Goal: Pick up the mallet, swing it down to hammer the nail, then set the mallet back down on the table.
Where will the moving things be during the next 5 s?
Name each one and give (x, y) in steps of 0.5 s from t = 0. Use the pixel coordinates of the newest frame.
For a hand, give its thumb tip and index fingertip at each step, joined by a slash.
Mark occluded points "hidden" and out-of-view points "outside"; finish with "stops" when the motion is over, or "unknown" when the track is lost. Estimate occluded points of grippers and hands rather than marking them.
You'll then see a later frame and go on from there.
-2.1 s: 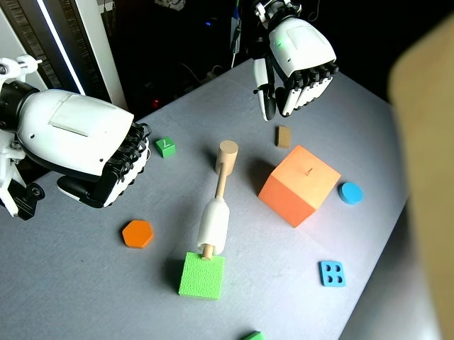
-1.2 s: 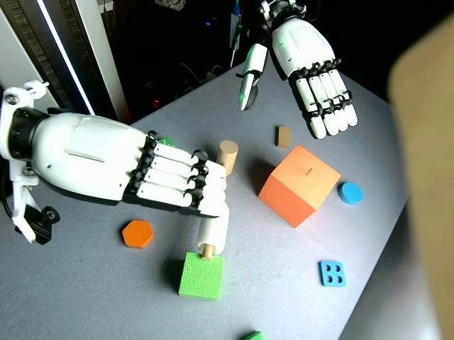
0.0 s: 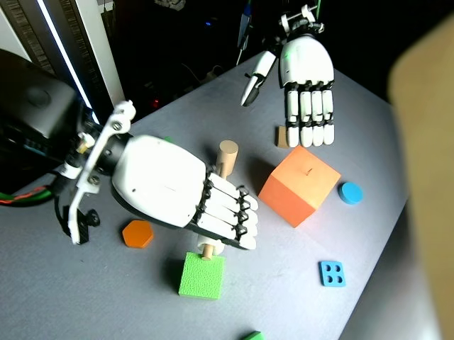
wooden mallet with white grip: (218, 203) (218, 203) (218, 203) (218, 203) (219, 203) (218, 202) (217, 202) (216, 202) (205, 201) (194, 200) (184, 196)
left robot hand: (196, 180)/(255, 205) (203, 188)/(258, 209) (210, 196)/(261, 214) (213, 200)/(262, 217) (214, 204)/(262, 221) (214, 202)/(249, 216) (215, 201)/(235, 212) (216, 200)/(224, 208) (207, 196)/(213, 205) (198, 192)/(201, 202) (184, 186)/(189, 198)
right robot hand: (244, 105)/(293, 145) (245, 109)/(293, 149) (245, 113)/(292, 152) (245, 115)/(292, 154) (244, 115)/(291, 154) (244, 117)/(291, 155) (245, 118)/(290, 155) stops

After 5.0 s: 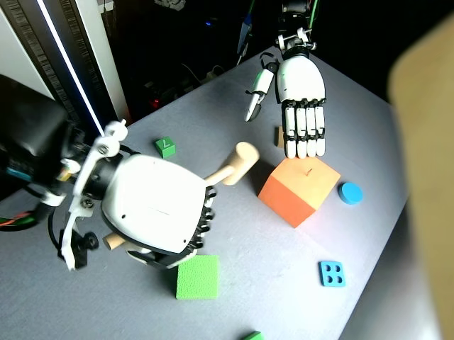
wooden mallet with white grip: (184, 196) (207, 189) (250, 183) (287, 168) (297, 167) (274, 188) (243, 194) (216, 182) (218, 182) (224, 185) (233, 192)
left robot hand: (184, 186)/(189, 198) (204, 176)/(212, 189) (247, 172)/(255, 184) (287, 157)/(297, 169) (297, 157)/(306, 169) (275, 180)/(282, 192) (243, 186)/(250, 198) (218, 175)/(227, 187) (220, 174)/(229, 185) (225, 178)/(235, 187) (232, 184)/(245, 193)
right robot hand: (247, 120)/(290, 156) (247, 120)/(290, 156) (247, 120)/(290, 156) (247, 120)/(290, 156) (247, 120)/(290, 156) (247, 120)/(290, 156) (247, 120)/(290, 157) (248, 120)/(291, 157) (248, 121)/(293, 158) (250, 116)/(298, 154) (254, 107)/(304, 145)

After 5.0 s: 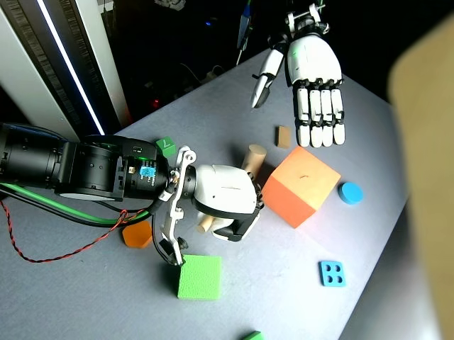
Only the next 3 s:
wooden mallet with white grip: (233, 192) (229, 195) (230, 214) stops
light green textured cube: (199, 278) (201, 277) (202, 285) stops
left robot hand: (232, 184)/(245, 193) (228, 186)/(260, 203) (226, 189)/(268, 208) (208, 178)/(259, 198) (190, 174)/(231, 192) (172, 174)/(190, 189) (162, 174)/(166, 187)
right robot hand: (254, 107)/(304, 145) (255, 103)/(306, 140) (255, 101)/(307, 140) (254, 100)/(305, 140) (251, 103)/(295, 135) (246, 109)/(280, 126) (243, 113)/(271, 121)

